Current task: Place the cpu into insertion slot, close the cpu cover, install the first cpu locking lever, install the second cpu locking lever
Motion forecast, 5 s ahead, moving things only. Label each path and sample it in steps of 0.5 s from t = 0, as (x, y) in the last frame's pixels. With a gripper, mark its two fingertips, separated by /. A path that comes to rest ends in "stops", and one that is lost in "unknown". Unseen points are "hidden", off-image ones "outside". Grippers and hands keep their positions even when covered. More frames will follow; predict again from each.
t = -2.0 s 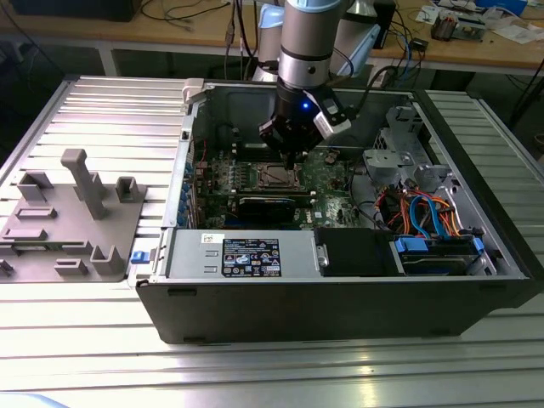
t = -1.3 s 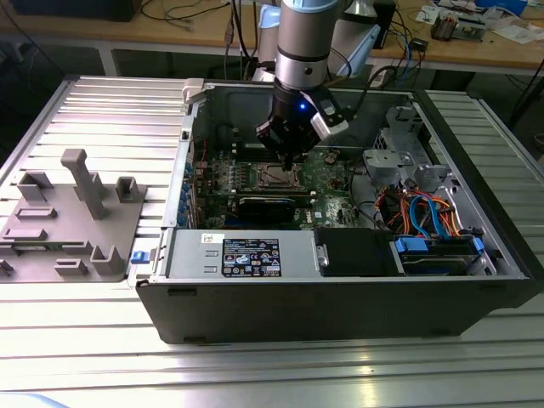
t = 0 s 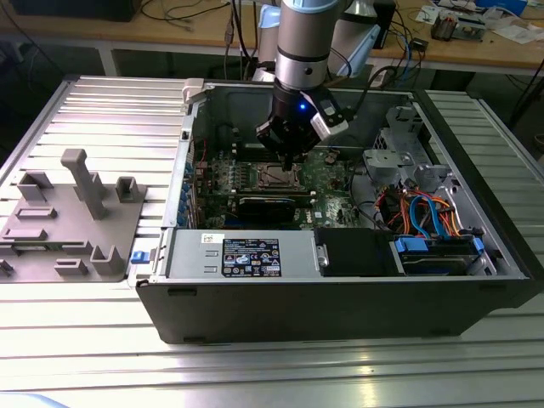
gripper: (286, 168)/(286, 168) (287, 171)/(286, 171) (289, 175)/(288, 175) (289, 179)/(289, 179) (290, 182)/(289, 182) (287, 179)/(287, 179) (280, 182)/(280, 182) (271, 181)/(271, 181) (263, 182)/(262, 182) (259, 185)/(259, 185) (256, 187)/(256, 187)

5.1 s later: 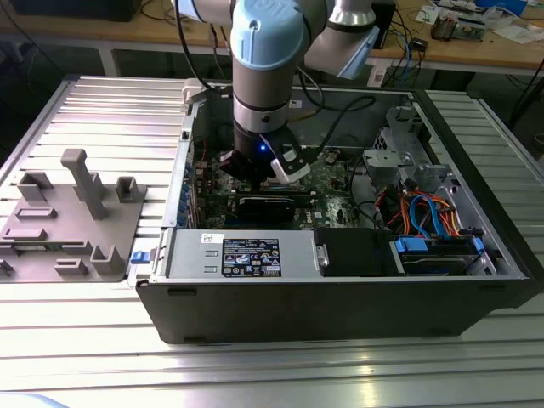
gripper: (256, 187)/(256, 187) (256, 188)/(255, 188) (256, 187)/(255, 187) (255, 187)/(255, 187) (256, 186)/(255, 186) (260, 180)/(260, 180) (268, 176)/(268, 176) (279, 176)/(278, 176) (281, 177)/(281, 177) (282, 175)/(281, 175) (282, 172)/(282, 172)

